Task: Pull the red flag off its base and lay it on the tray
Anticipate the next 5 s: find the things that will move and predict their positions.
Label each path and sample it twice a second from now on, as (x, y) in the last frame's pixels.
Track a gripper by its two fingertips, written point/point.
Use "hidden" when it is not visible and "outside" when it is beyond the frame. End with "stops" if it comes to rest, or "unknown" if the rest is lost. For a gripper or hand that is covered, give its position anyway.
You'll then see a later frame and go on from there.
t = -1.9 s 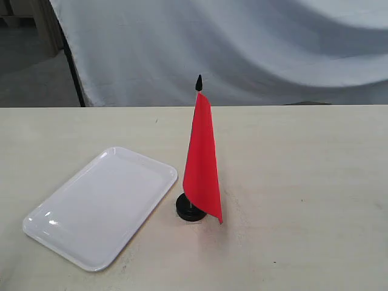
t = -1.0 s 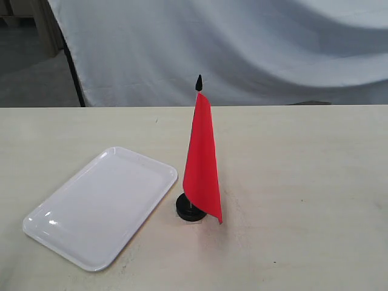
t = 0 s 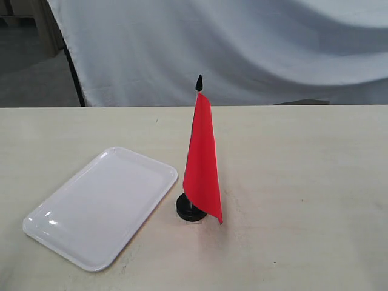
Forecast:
red flag on black pole: (202, 154) (202, 154) (202, 154) (202, 154) (204, 153) (196, 143) (195, 111) (144, 95) (92, 155) (93, 187) (95, 198)
robot's right gripper: outside (323, 155)/(324, 155) (242, 190)/(281, 160) (200, 169)/(250, 139) (183, 157)/(233, 134) (185, 174)/(207, 161) (195, 147)/(197, 145) (177, 121)/(179, 118) (125, 166)/(125, 163) (127, 167)/(126, 165) (126, 176)/(123, 173)

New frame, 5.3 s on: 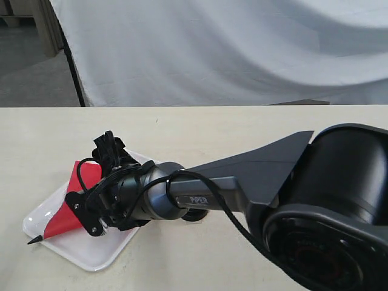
robot's right gripper: (137, 192)/(112, 156) (162, 166)/(146, 136) (264, 135)/(264, 135) outside outside outside outside outside outside stops

